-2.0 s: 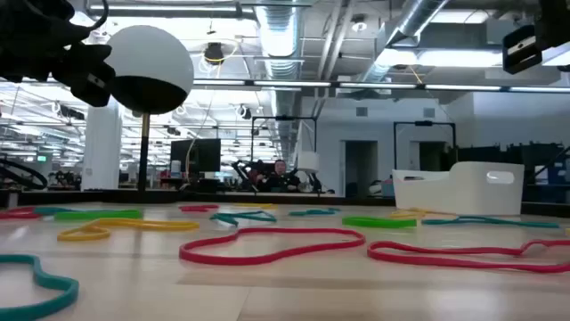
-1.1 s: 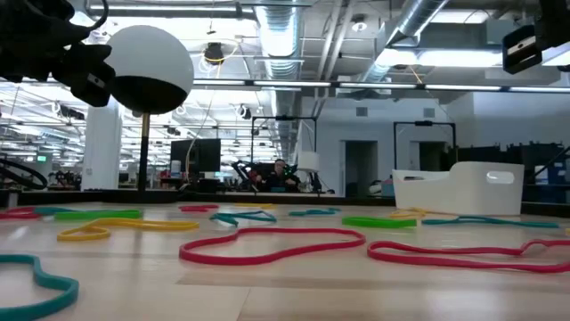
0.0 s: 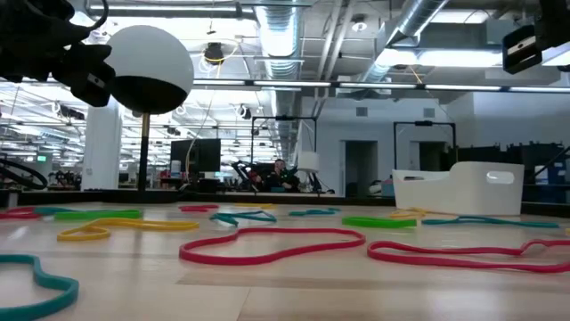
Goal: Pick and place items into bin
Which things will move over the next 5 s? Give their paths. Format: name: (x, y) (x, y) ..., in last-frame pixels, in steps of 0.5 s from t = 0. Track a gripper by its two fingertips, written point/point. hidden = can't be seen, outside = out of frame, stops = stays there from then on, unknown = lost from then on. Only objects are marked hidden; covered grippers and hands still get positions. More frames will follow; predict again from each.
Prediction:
robot's left gripper: (106, 51)/(88, 36) (107, 51)/(89, 37) (115, 54)/(99, 41) (137, 64)/(129, 53) (141, 62)/(136, 52) (138, 70)/(131, 60) (137, 70)/(131, 58) (142, 77)/(139, 66) (140, 32)/(135, 20) (161, 30)/(159, 22) (171, 39)/(172, 31)
robot's right gripper: outside outside outside outside outside outside outside outside outside/(463, 3) (403, 87)/(402, 92) (394, 190)/(391, 189)

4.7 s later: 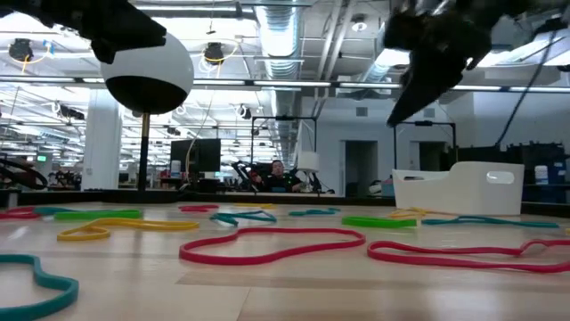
yellow rubber band: (419, 213) (419, 213) (418, 213) (416, 191) (416, 146) (434, 131) hidden hidden hidden hidden hidden
robot's right gripper: (392, 126)/(389, 130) (402, 207)/(399, 205) (406, 221)/(404, 219) (406, 213)/(405, 212) (404, 95)/(404, 95) (435, 83)/(435, 83) (449, 164)/(449, 164) (445, 171)/(447, 168) (346, 111)/(351, 112) (278, 157)/(284, 158) (262, 192)/(269, 191)

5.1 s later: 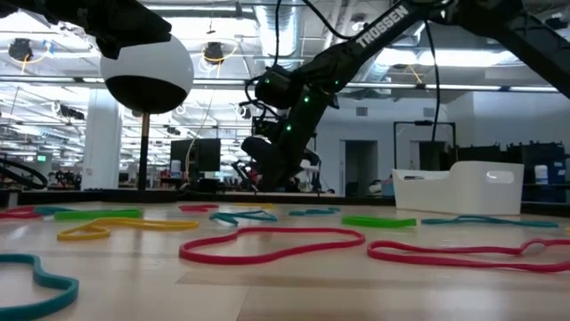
yellow rubber band: (254, 206) (254, 206) (254, 206) (260, 195) (270, 176) (432, 89) (455, 161) (468, 165) hidden hidden hidden
robot's right gripper: (261, 190)/(268, 190) (263, 194)/(270, 194) (262, 207)/(269, 207) (260, 214)/(263, 213) (286, 139)/(286, 139) (421, 51)/(421, 51) (469, 145)/(469, 145) (473, 158)/(473, 158) (435, 164)/(437, 163) (419, 166)/(424, 164) (413, 130)/(411, 134)

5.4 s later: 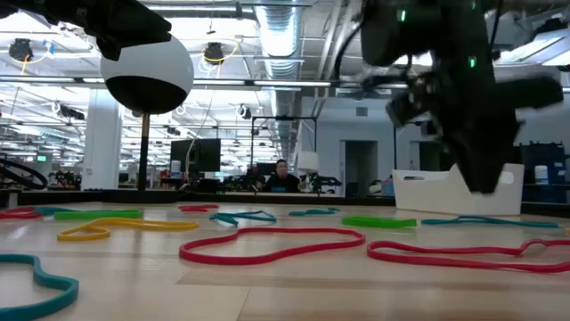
teal rubber band: (489, 221) (489, 221) (481, 212) (467, 164) (450, 137) (452, 166) hidden hidden hidden hidden hidden
robot's left gripper: (172, 36)/(172, 28) (172, 36)/(172, 28) (171, 36)/(172, 28) (172, 36)/(172, 28) (172, 36)/(172, 28) (171, 36)/(172, 28) (172, 36)/(172, 28) (179, 50)/(180, 43) (197, 125)/(202, 122) (199, 191)/(206, 193) (198, 201)/(205, 203)
robot's right gripper: (487, 198)/(478, 196) (479, 219)/(470, 215) (477, 230)/(475, 229) (443, 102)/(443, 102) (451, 108)/(451, 108) (458, 168)/(459, 167) (452, 190)/(455, 186) (397, 96)/(400, 97) (396, 62)/(392, 71) (374, 103)/(370, 108) (359, 82)/(357, 88)

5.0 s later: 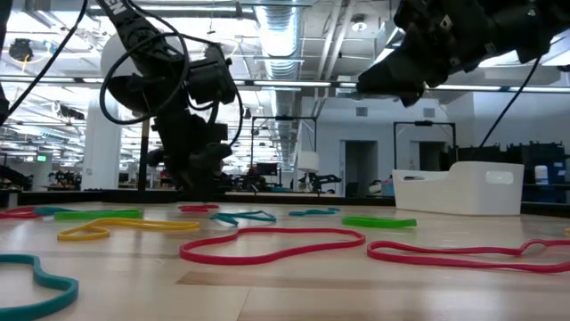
red rubber band: (199, 208) (203, 205) (248, 176) (295, 139) (275, 137) (268, 145) (290, 137) (319, 124) (347, 111) (407, 143) (448, 169)
robot's left gripper: (198, 201)/(205, 203) (204, 211)/(205, 212) (273, 126)/(273, 126) (288, 93)/(288, 93) (287, 93)/(287, 93) (279, 102)/(279, 102) (271, 109)/(271, 109) (264, 118)/(266, 117) (258, 120)/(260, 120) stops
robot's right gripper: (359, 82)/(357, 88) (364, 96)/(362, 101) (353, 151)/(355, 151) (307, 108)/(312, 114) (278, 119)/(282, 124) (281, 122)/(283, 123) (282, 123)/(282, 123) (286, 125)/(286, 125) (344, 65)/(344, 65) (434, 135)/(434, 135) (453, 180)/(453, 180)

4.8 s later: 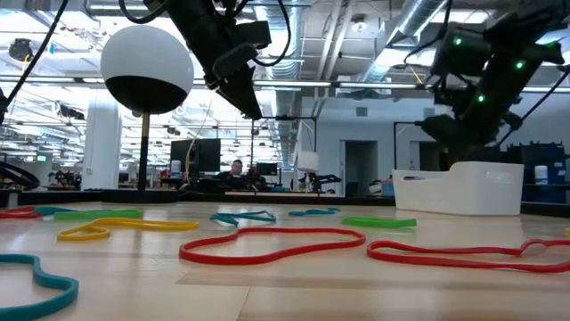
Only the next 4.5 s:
teal rubber band: (314, 212) (314, 212) (314, 212) (314, 212) (314, 212) (314, 212) (314, 212) (314, 212) (289, 179) (276, 155)
robot's left gripper: (257, 118)/(258, 118) (257, 118)/(258, 119) (257, 118)/(259, 118) (245, 94)/(246, 93) (160, 68)/(159, 66) (149, 100)/(147, 97) (156, 103)/(154, 100) (160, 99)/(158, 96) (195, 52)/(194, 47) (241, 92)/(242, 85)
robot's right gripper: (449, 164)/(449, 164) (455, 197)/(456, 196) (450, 195)/(459, 190) (398, 127)/(405, 127) (358, 129)/(360, 130) (316, 173)/(314, 172) (311, 214)/(311, 212) (312, 225)/(311, 225) (277, 125)/(277, 125) (275, 113)/(275, 113)

